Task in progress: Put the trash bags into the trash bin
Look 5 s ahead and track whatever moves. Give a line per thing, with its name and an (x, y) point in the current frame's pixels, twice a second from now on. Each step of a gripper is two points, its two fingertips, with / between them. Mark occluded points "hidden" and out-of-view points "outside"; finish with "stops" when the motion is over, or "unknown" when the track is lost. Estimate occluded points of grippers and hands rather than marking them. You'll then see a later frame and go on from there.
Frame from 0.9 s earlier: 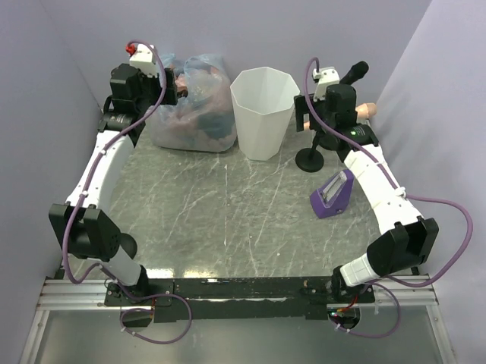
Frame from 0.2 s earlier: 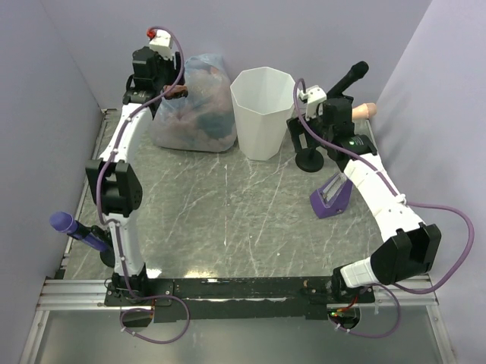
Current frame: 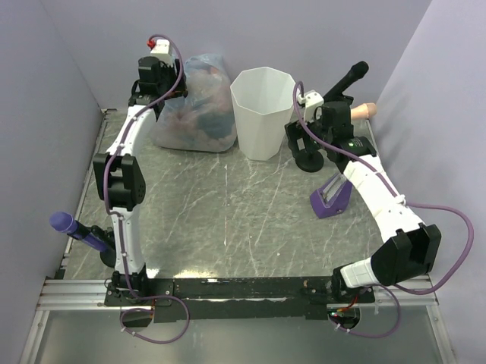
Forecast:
pink plastic trash bag: (177, 84) (177, 84) (177, 84) (177, 84) (177, 84) (177, 84) (177, 84) (177, 84) (177, 82) (175, 75) (170, 51)
robot's left gripper: (169, 76)/(186, 77) (166, 80)/(182, 79) (165, 82)/(183, 82) (175, 83)/(179, 83) (176, 64)/(176, 64) (165, 46)/(176, 48) (167, 76)/(180, 76) (168, 81)/(177, 80) (170, 74)/(170, 74) (167, 61)/(167, 61) (155, 12)/(155, 12)

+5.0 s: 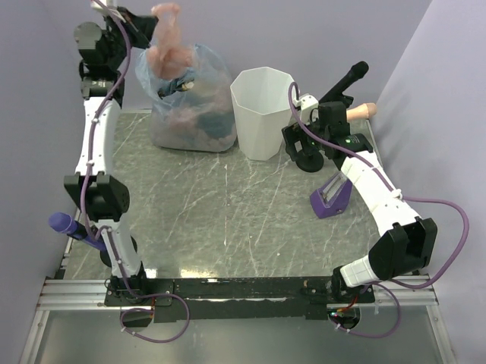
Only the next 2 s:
pink plastic trash bag: (169, 48) (187, 100) (206, 141) (213, 157) (220, 172)
robot's left gripper: (157, 17)/(157, 17) (163, 54)/(163, 54) (194, 108)/(194, 108) (190, 111)/(190, 111) (170, 141)/(170, 141)
robot's right gripper: (286, 150)/(308, 138) (271, 151)/(290, 135) (236, 163)/(246, 135) (229, 159)/(229, 158) (264, 172)/(264, 172)

